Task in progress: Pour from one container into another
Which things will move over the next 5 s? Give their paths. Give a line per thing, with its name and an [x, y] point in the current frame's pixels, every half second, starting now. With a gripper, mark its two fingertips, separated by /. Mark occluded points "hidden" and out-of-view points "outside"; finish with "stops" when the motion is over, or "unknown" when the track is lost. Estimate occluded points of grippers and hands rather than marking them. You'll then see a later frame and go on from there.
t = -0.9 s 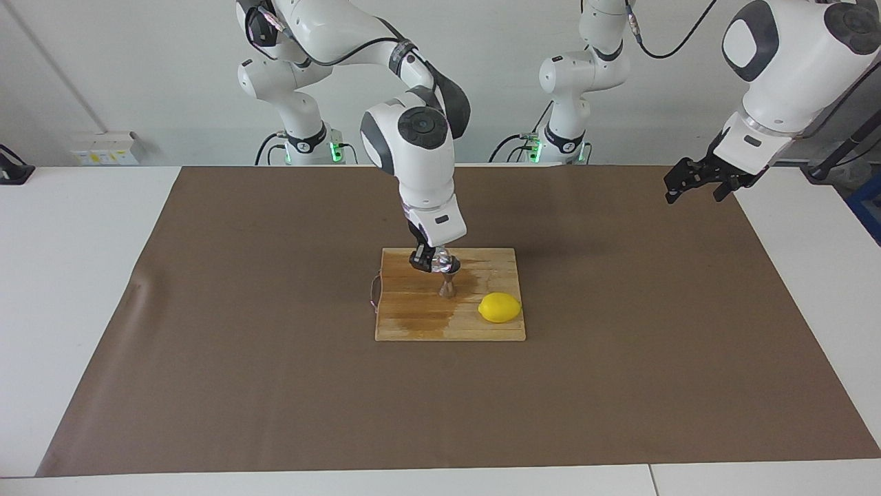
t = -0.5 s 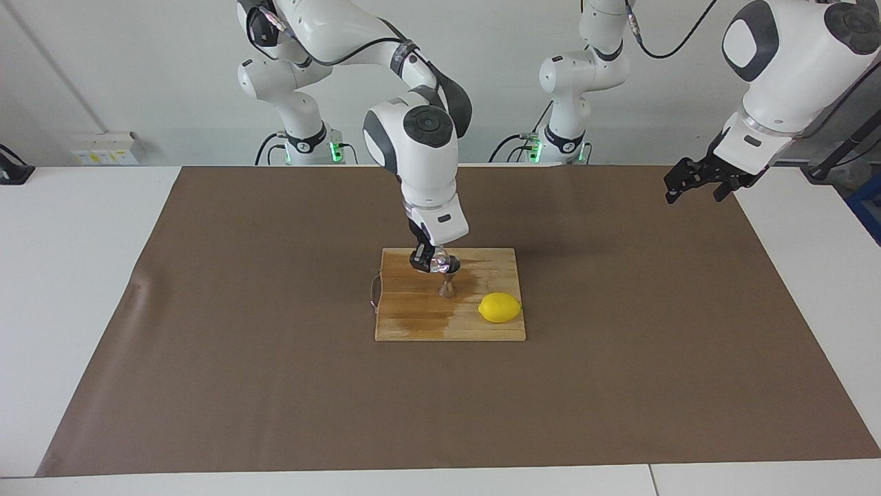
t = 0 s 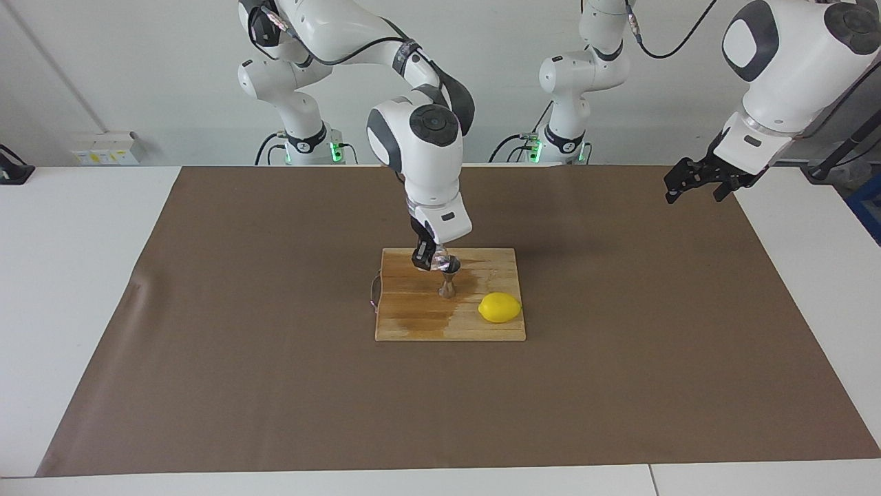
small clear glass: [440, 259] [440, 258] [441, 257] [442, 256] [439, 258] [402, 260] [339, 262] [279, 264] [238, 269] [239, 279] [243, 286]
robot's right gripper: [427, 268]/[434, 251] [426, 266]/[433, 249] [428, 267]/[434, 250] [429, 266]/[435, 249] [428, 268]/[434, 251] [397, 270]/[406, 251] [311, 283]/[319, 262] [249, 281]/[256, 262] [233, 282]/[239, 264] [237, 292]/[242, 275] [242, 298]/[247, 281]

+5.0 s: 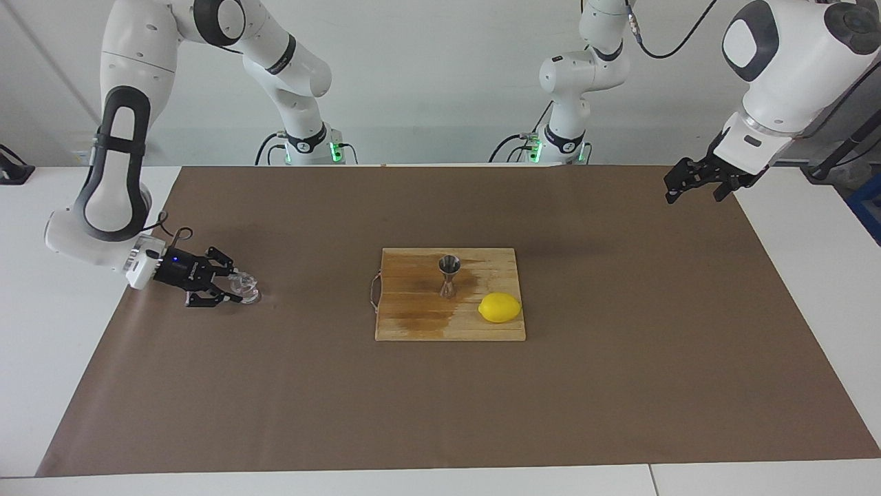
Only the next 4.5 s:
robot's right gripper: [242, 299]/[247, 282] [233, 310]/[244, 279] [224, 298]/[245, 258] [218, 278]/[256, 247] [192, 247]/[242, 239] [174, 202]/[226, 204] [154, 169]/[206, 174] [157, 170]/[207, 175] [163, 174]/[213, 178] [170, 176]/[220, 180]

